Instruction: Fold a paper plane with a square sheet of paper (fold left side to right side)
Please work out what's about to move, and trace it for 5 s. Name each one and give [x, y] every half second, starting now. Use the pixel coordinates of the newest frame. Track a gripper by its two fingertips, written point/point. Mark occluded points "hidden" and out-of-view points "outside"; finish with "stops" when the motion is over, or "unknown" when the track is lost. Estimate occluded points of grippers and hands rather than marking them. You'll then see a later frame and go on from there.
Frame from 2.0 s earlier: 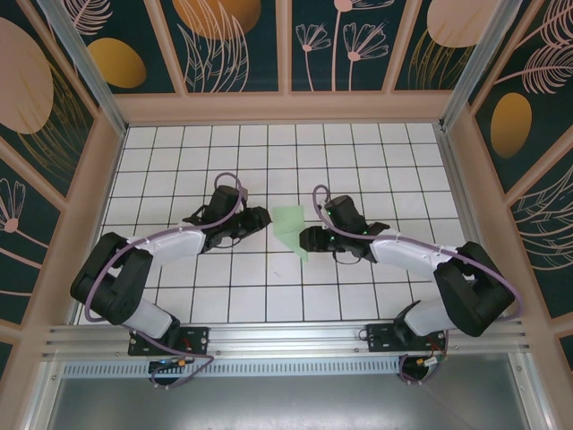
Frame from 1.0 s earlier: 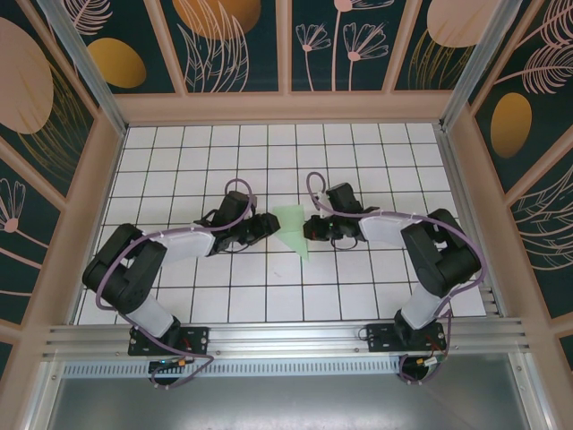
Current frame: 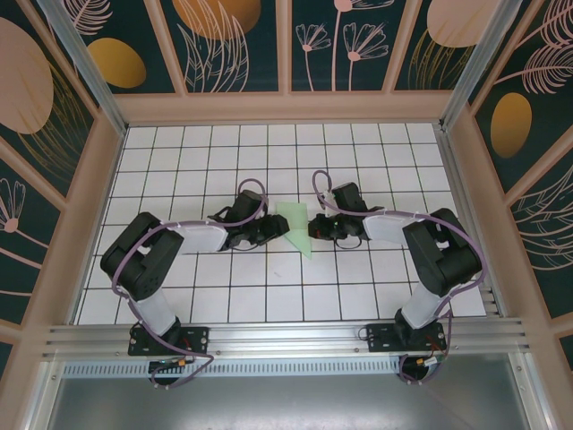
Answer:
robot's left gripper: [277, 234]/[287, 229] [283, 230]/[287, 228] [285, 228]/[287, 227] [286, 224]/[288, 224] [288, 220]/[290, 219] [288, 221]/[290, 220] [285, 222]/[292, 218] [269, 205]/[280, 199] [276, 225]/[281, 222] [283, 228]/[292, 223] [285, 230]/[294, 225]
robot's right gripper: [309, 232]/[309, 232] [309, 231]/[309, 231] [312, 227]/[321, 227] [302, 246]/[312, 242] [301, 246]/[312, 242] [303, 244]/[309, 242] [303, 245]/[304, 245] stops

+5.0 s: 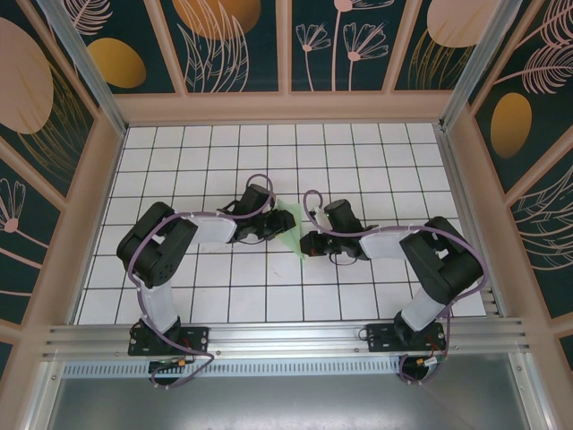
robot's left gripper: [285, 230]/[294, 225] [285, 229]/[294, 224] [284, 229]/[294, 224] [285, 230]/[294, 225] [285, 230]/[294, 225] [285, 230]/[294, 225] [285, 230]/[294, 225] [285, 230]/[294, 225] [285, 230]/[294, 225] [284, 230]/[294, 225] [292, 212]/[299, 208]
robot's right gripper: [300, 246]/[300, 246] [299, 246]/[301, 246] [305, 231]/[311, 231] [299, 221]/[304, 222] [299, 222]/[300, 222] [301, 223]/[301, 224] stops

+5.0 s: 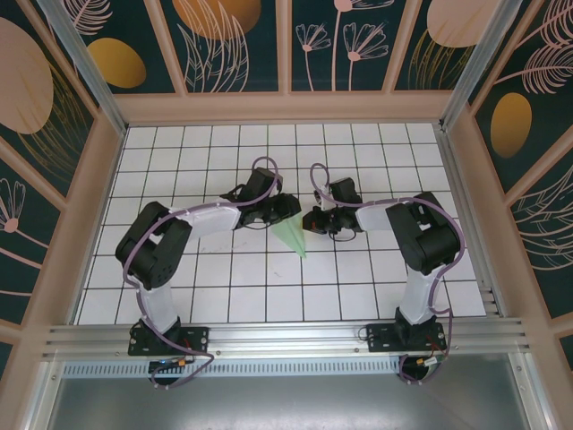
robot's left gripper: [292, 212]/[299, 209] [291, 220]/[298, 217] stops
robot's right gripper: [302, 226]/[302, 227] [302, 226]/[302, 227] [301, 226]/[302, 226] [305, 212]/[308, 212] [294, 238]/[297, 239] [295, 243]/[298, 244] [296, 246]/[299, 247] [297, 247]/[300, 248] [301, 251]/[303, 251] [309, 259]/[311, 260] [301, 244]/[303, 245]

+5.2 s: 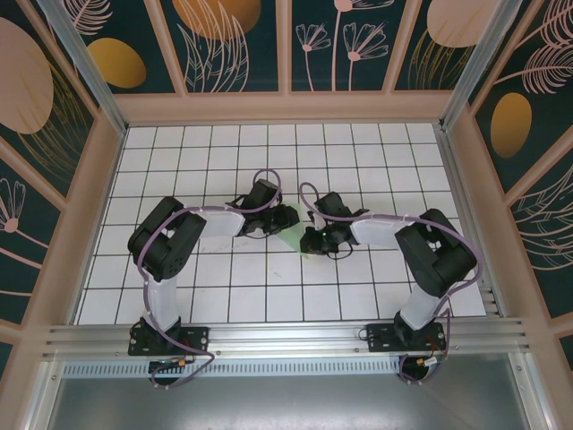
robot's left gripper: [289, 224]/[296, 220] [289, 223]/[298, 219] [284, 213]/[294, 208] [273, 199]/[284, 194] [269, 193]/[279, 189] [288, 216]/[297, 213] stops
robot's right gripper: [302, 250]/[305, 250] [303, 251]/[305, 251] [303, 251]/[305, 251] [302, 250]/[304, 250] [305, 249]/[307, 250] [306, 249]/[308, 249] [310, 237]/[312, 238] [298, 230]/[300, 231] [297, 233]/[298, 234] [298, 235]/[300, 236] [304, 242]/[306, 243]

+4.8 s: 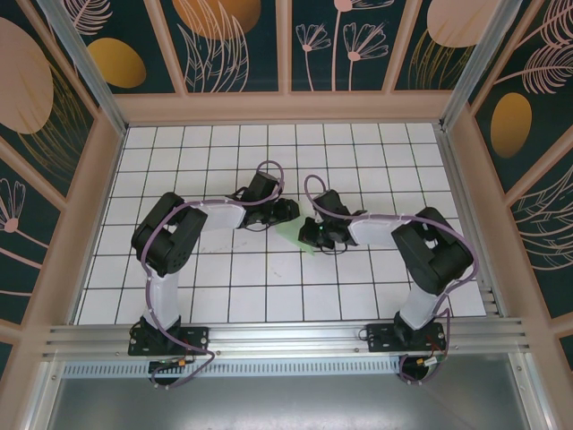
light green folded paper: [292, 225] [292, 225] [291, 225] [291, 225] [291, 225] [291, 225] [292, 224] [295, 223] [299, 216] [300, 188] [304, 185]
robot's left gripper: [287, 216]/[296, 213] [287, 216]/[296, 213] [287, 215]/[298, 211] [274, 197]/[287, 192] [275, 218]/[286, 212] [282, 216]/[291, 211] [285, 217]/[295, 211] [292, 210]/[298, 206] [296, 203]/[297, 202] [298, 167]/[298, 167] [303, 164]/[303, 164]
robot's right gripper: [302, 239]/[303, 240] [309, 246]/[310, 247] [319, 247]/[323, 248] [317, 222]/[326, 224] [317, 228]/[326, 230] [318, 225]/[327, 227] [319, 225]/[329, 227] [321, 227]/[330, 230] [328, 219]/[340, 225] [328, 214]/[333, 217] [317, 210]/[321, 214]

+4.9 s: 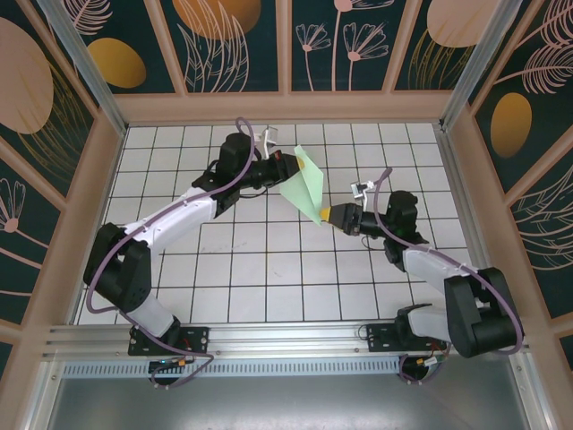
light green folded paper: [304, 185] [306, 187] [308, 188] [308, 185] [310, 199] [314, 219] [314, 221] [314, 222] [314, 222] [311, 224] [306, 228]
robot's left gripper: [302, 165]/[302, 164] [305, 167]/[305, 167] [304, 169]/[305, 168] [274, 174]/[286, 167] [213, 191]/[233, 182] [197, 201]/[217, 190] [209, 206]/[228, 196] [270, 217]/[283, 210] [294, 211]/[304, 205] [300, 211]/[301, 211] [295, 213]/[295, 213]
robot's right gripper: [320, 213]/[324, 217] [311, 209]/[312, 213] [312, 213]/[313, 214] [313, 214]/[313, 214] [314, 226]/[316, 225] [325, 233]/[329, 229] [300, 252]/[321, 238] [314, 210]/[344, 206] [337, 206]/[361, 210] [344, 210]/[355, 215] [330, 218]/[337, 220]

